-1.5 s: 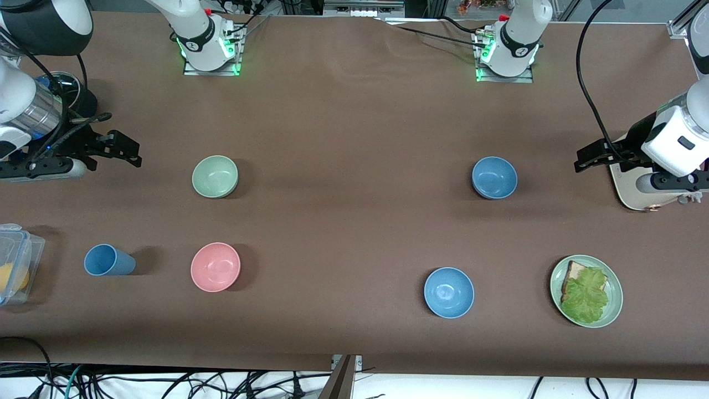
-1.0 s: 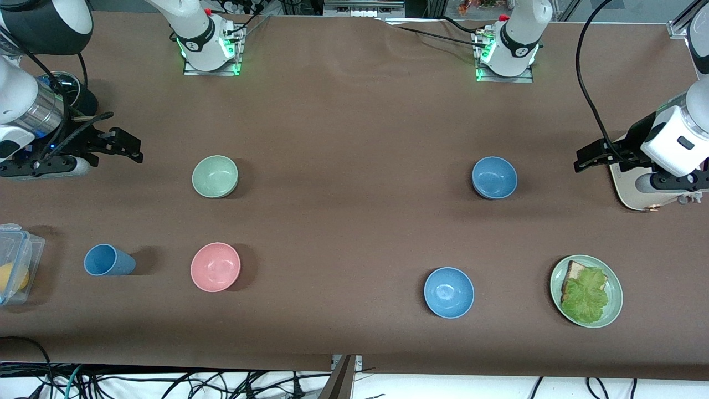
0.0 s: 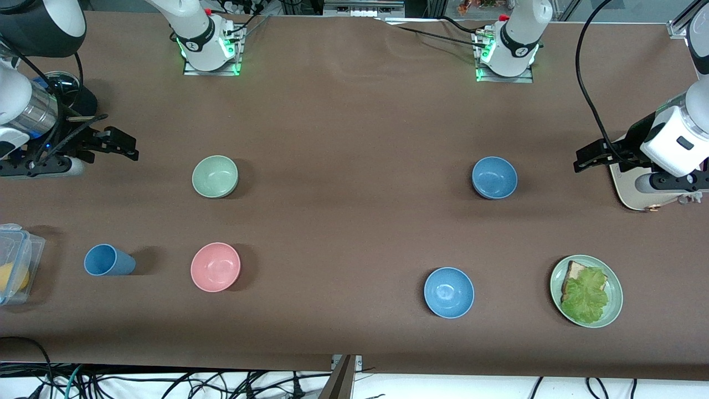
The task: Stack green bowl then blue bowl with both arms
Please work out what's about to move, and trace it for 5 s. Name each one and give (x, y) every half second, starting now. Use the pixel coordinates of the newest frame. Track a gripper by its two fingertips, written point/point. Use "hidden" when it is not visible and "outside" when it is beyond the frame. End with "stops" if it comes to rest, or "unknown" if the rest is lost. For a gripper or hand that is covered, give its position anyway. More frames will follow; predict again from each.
green bowl: (215, 176) (215, 176) (215, 176) (215, 176) (215, 176) (215, 176) (215, 176) (215, 176) (234, 178) (306, 181) (361, 185)
robot's right gripper: (95, 159)/(135, 156) (95, 156)/(135, 153) (90, 150)/(131, 147) (95, 146)/(135, 143) (120, 153)/(156, 149) (147, 168)/(178, 165) (172, 178)/(200, 174) (191, 180)/(206, 179) (214, 181)/(216, 180) (271, 185)/(273, 185) (355, 179)/(357, 179)

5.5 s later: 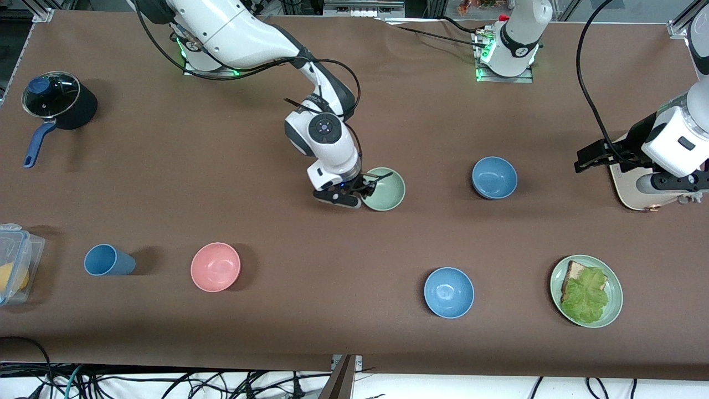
blue bowl: (494, 177) (494, 177) (494, 177) (494, 177) (494, 177) (494, 177) (494, 177) (494, 177) (495, 181) (495, 185) (465, 189)
robot's left gripper: (576, 169)/(619, 168) (576, 170)/(618, 169) (574, 173)/(616, 172) (548, 194)/(585, 192) (523, 200)/(553, 202) (512, 194)/(537, 198) (509, 189)/(531, 196) (507, 187)/(525, 192) (512, 189)/(516, 190) (514, 191)/(515, 191) (489, 202)/(490, 202)
robot's right gripper: (351, 192)/(364, 195) (233, 205)/(267, 210) (99, 170)/(136, 169) (97, 164)/(134, 162) (97, 164)/(135, 161) (101, 164)/(139, 161) (101, 164)/(139, 161) (101, 164)/(139, 161) (101, 164)/(139, 161) (101, 164)/(139, 161) (94, 163)/(134, 161)

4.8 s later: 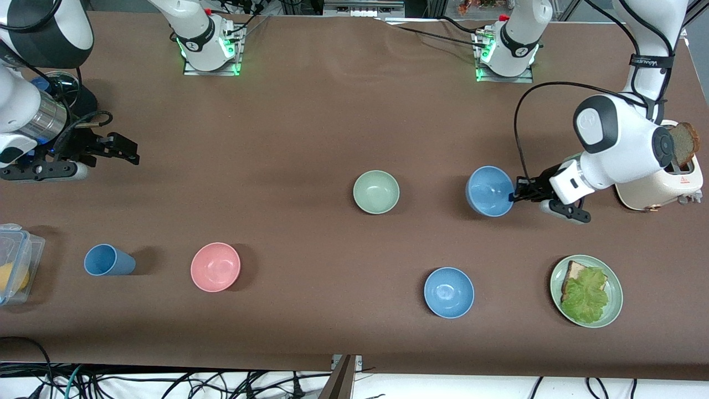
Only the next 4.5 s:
blue bowl: (490, 191) (422, 187) (382, 188) (379, 190) stops
robot's left gripper: (509, 199)/(510, 200) (442, 194)/(443, 195) (404, 193)/(405, 193) (401, 197)/(403, 197) (396, 196)/(398, 196) (395, 196)/(400, 197) (394, 196)/(422, 200) (462, 193)/(500, 193) (555, 176)/(593, 176) (570, 161)/(612, 162)

